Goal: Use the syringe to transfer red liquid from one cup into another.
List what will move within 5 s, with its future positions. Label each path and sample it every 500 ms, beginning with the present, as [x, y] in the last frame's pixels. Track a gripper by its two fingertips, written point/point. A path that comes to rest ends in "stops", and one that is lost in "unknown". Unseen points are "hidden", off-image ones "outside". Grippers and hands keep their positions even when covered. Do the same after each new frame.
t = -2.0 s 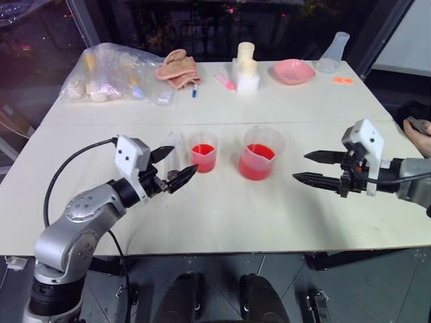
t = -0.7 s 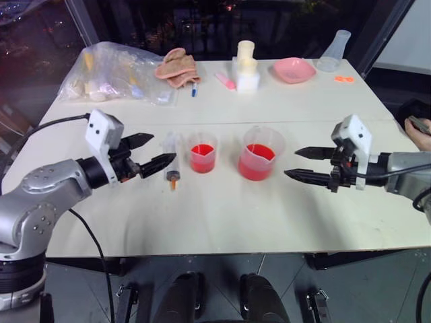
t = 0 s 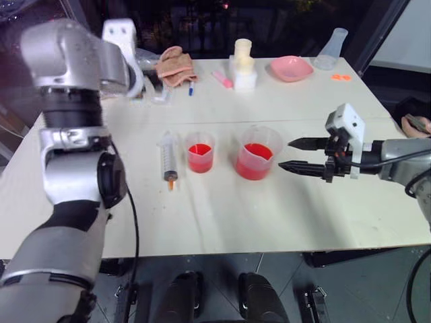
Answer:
clear syringe with orange tip: [171, 159] [171, 159] [171, 159] [171, 159] [166, 159] [155, 104] [234, 7] [298, 38] [288, 86] [271, 115] [269, 121]
left gripper: [137, 82]/[162, 87] [145, 117]/[171, 121] [152, 146]/[178, 148] [159, 155]/[183, 157] [157, 156]/[173, 155] [145, 95]/[164, 96] [226, 0]/[255, 0] [292, 22]/[319, 28] [283, 77]/[305, 93] [265, 106]/[286, 120] [264, 114]/[284, 127]
right gripper: [288, 144]/[278, 164] [287, 147]/[278, 167] [287, 149]/[277, 170] [291, 151]/[280, 170] [290, 152]/[279, 172] [290, 149]/[279, 169] [302, 134]/[288, 153] [332, 90]/[316, 104] [327, 55]/[322, 57] [296, 74]/[292, 76] [281, 87]/[277, 90]

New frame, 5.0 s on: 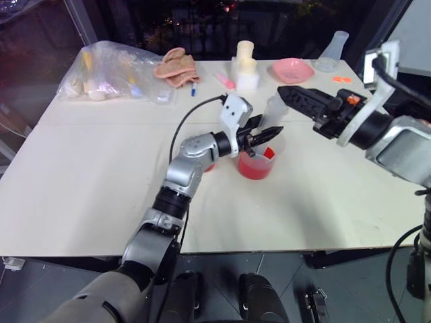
clear syringe with orange tip: [269, 121] [265, 123] [262, 124] [260, 124] [261, 122] [261, 122] [261, 122] [264, 124] [267, 92] [270, 60] [245, 52]
left gripper: [264, 114]/[284, 127] [260, 116]/[280, 128] [257, 117]/[277, 129] [255, 117]/[275, 129] [255, 116]/[275, 127] [255, 116]/[275, 128] [255, 118]/[275, 129] [257, 120]/[277, 131] [259, 88]/[282, 98] [261, 57]/[286, 65] [236, 49]/[264, 55]
right gripper: [281, 87]/[277, 90] [274, 90]/[270, 92] [267, 92]/[264, 94] [263, 92]/[259, 94] [264, 89]/[261, 91] [265, 87]/[261, 89] [266, 84]/[263, 86] [263, 83]/[260, 85] [279, 77]/[275, 80] [294, 72]/[290, 75] [283, 74]/[279, 77]

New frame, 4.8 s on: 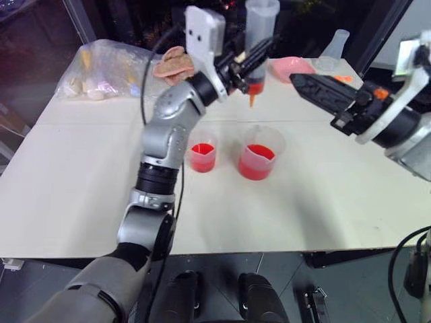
clear syringe with orange tip: [259, 36] [224, 76] [211, 97] [214, 103] [215, 104] [213, 101] [213, 105] [213, 110] [213, 114] [209, 114] [209, 98]
left gripper: [250, 31]/[280, 36] [214, 75]/[239, 82] [202, 96]/[224, 104] [206, 100]/[227, 109] [207, 100]/[229, 109] [205, 99]/[226, 107] [205, 101]/[226, 110] [205, 104]/[226, 113] [205, 106]/[226, 115] [202, 105]/[222, 113] [201, 92]/[224, 98]
right gripper: [294, 74]/[290, 77] [268, 75]/[264, 78] [245, 73]/[240, 76] [226, 67]/[222, 69] [225, 64]/[222, 67] [227, 63]/[223, 67] [226, 68]/[223, 72] [224, 76]/[221, 79] [222, 83]/[219, 87] [215, 88]/[212, 90] [231, 105]/[223, 116]

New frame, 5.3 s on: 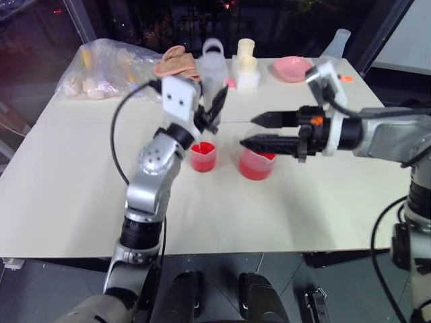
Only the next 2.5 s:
clear syringe with orange tip: [212, 84] [178, 84] [142, 111] [158, 148] [162, 166] [162, 167]
left gripper: [203, 80]/[228, 85] [168, 79]/[192, 81] [135, 103]/[154, 103] [148, 140]/[168, 141] [148, 147]/[172, 149] [143, 126]/[170, 129]
right gripper: [251, 120]/[239, 142] [248, 130]/[241, 157] [246, 129]/[242, 159] [246, 128]/[242, 158] [248, 126]/[243, 158] [250, 126]/[245, 157]

